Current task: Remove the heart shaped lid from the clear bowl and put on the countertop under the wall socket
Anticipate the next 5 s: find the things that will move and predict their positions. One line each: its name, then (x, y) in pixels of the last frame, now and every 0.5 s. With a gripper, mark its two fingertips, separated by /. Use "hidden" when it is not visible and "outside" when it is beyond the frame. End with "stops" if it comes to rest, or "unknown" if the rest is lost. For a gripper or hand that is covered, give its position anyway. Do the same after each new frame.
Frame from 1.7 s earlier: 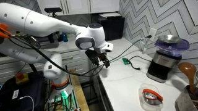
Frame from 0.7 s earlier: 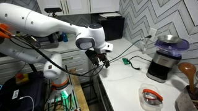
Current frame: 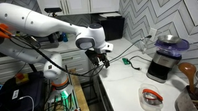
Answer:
heart shaped metal lid with red rim: (153, 97) (153, 97) (153, 97) (153, 97) (153, 97) (153, 97) (153, 97) (153, 97) (153, 97) (154, 96) (150, 87)
gripper: (107, 68)/(101, 61) (107, 68)/(101, 61) (107, 67)/(102, 61) (121, 67)/(115, 60) (136, 79)/(127, 70) (142, 81)/(133, 72) (143, 92)/(138, 79) (148, 96)/(144, 83) (151, 100)/(148, 87) (151, 98)/(150, 92) (157, 90)/(154, 83)

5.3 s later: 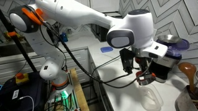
heart shaped metal lid with red rim: (146, 78) (123, 66) (119, 62) (114, 55) (111, 50) (112, 45) (119, 41) (128, 39) (129, 44) (126, 50) (126, 51)
gripper: (146, 79)/(143, 74) (122, 66)/(119, 62) (121, 65)/(118, 62) (113, 51)/(110, 49) (112, 47)/(108, 46) (114, 43)/(110, 43) (120, 38)/(116, 40) (129, 36)/(127, 39) (129, 40)/(126, 43) (126, 46)/(122, 49) (119, 42)/(112, 44)

